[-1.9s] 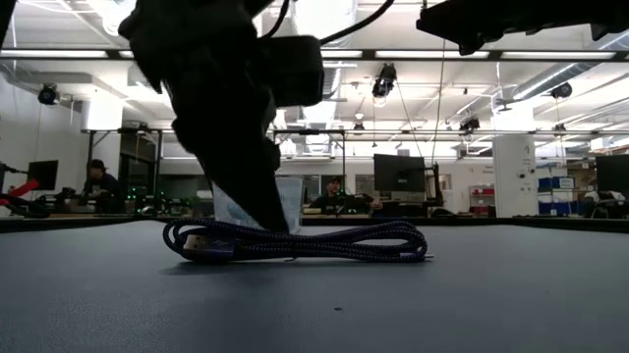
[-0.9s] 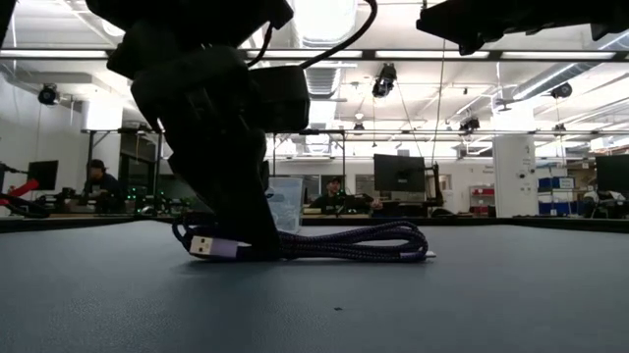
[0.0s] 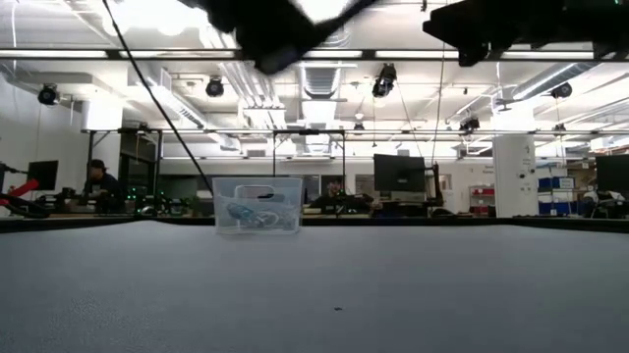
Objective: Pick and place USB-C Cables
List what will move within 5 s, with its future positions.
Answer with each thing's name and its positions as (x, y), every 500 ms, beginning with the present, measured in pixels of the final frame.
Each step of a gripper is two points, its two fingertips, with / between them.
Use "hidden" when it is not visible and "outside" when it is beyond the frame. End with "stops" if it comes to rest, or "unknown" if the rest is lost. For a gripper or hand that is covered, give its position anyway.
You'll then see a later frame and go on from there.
purple braided USB cable: (313, 22) (268, 6) (246, 2) (233, 3) (233, 6) (236, 7) (238, 8) (241, 10) (246, 13) (250, 17) (275, 23)
robot's left gripper: (320, 37)/(319, 36) outside outside outside outside outside outside outside outside (256, 1)/outside (252, 10)/(255, 5)
robot's right gripper: (433, 13)/(427, 21) (422, 9)/(418, 17) outside outside outside outside outside outside outside outside outside

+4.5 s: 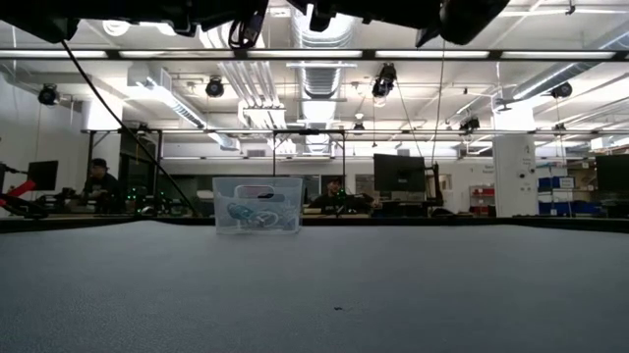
purple braided USB cable: (250, 17) (275, 23) (299, 29) (316, 41) (300, 80) (283, 118) (270, 152) (270, 165) (270, 178) (270, 191) (268, 204)
robot's left gripper: (256, 1)/outside (252, 10)/(255, 5) (233, 2)/outside (225, 1)/(232, 1) (225, 13)/(232, 13) stops
robot's right gripper: outside outside outside (308, 37)/(308, 37) (300, 91)/(300, 91) (271, 123)/(271, 123) (268, 154)/(268, 154) (268, 160)/(268, 160) (272, 172)/(272, 172) (275, 184)/(275, 184) (276, 188)/(279, 190)

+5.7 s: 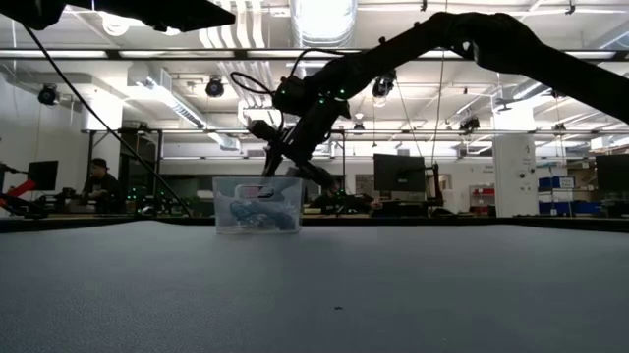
robot's left gripper: (225, 14)/(232, 14) (227, 14)/(233, 14) outside outside (188, 7)/outside (183, 13)/(170, 7) (165, 19)/(165, 19) (143, 15)/(143, 15) (124, 10)/(124, 10) stops
robot's right gripper: (270, 181)/(277, 187) (251, 135)/(255, 137) (231, 89)/(233, 91) (275, 82)/(276, 84) (329, 83)/(329, 84) (373, 67)/(373, 69) (407, 63)/(406, 64) (431, 57)/(430, 59) (448, 56)/(448, 58) (456, 60)/(455, 62) (464, 61)/(463, 63)

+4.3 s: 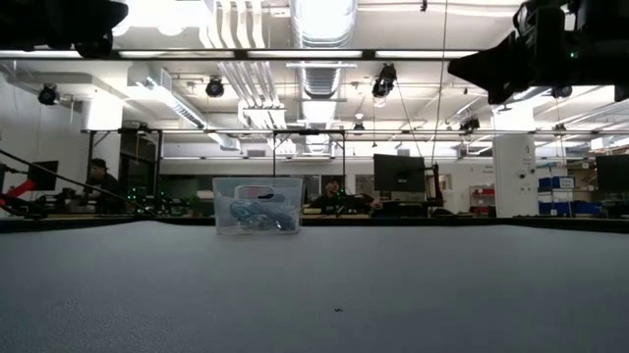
robot's left gripper: (123, 12)/(123, 12) (123, 13)/(123, 13) (123, 13)/(123, 13) (123, 14)/(123, 14) (127, 23)/(127, 23) (133, 31)/(133, 31) stops
robot's right gripper: (453, 59)/(452, 61) (460, 57)/(459, 58) (472, 58)/(471, 60) (485, 60)/(484, 61) (491, 61)/(489, 62) (486, 72)/(485, 73) stops

